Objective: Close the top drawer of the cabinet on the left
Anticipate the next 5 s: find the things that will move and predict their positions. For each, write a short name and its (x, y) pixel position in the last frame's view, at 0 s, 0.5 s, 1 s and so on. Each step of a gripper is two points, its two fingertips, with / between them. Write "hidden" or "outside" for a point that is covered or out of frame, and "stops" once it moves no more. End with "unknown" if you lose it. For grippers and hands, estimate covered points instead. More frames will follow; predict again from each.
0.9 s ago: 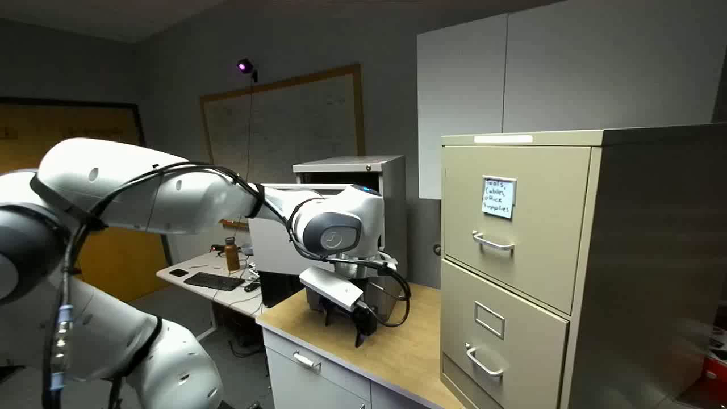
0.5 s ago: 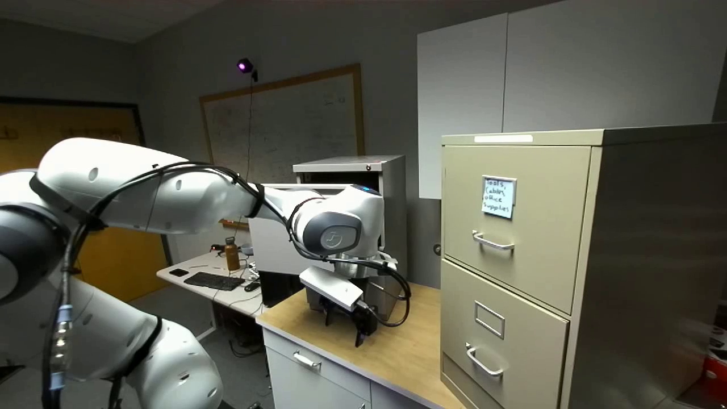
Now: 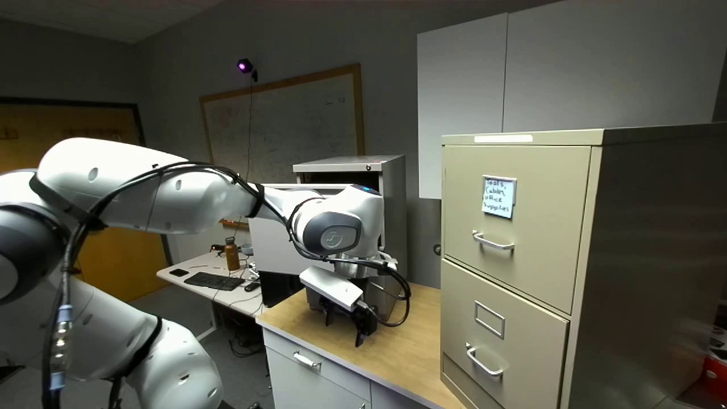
grey cabinet drawer: (310, 229) (310, 229) (310, 229) (310, 229) (310, 229) (310, 229) (310, 229) (312, 229) (319, 223) (327, 217) (333, 213)
gripper: (358, 345)/(330, 325) (359, 344)/(331, 325) (364, 328)/(336, 314) (359, 303)/(346, 299) (353, 267)/(353, 267) (344, 246)/(344, 246) (332, 226)/(332, 226) (325, 210)/(325, 210) (335, 204)/(335, 204) (344, 197)/(344, 197) (351, 193)/(351, 193)

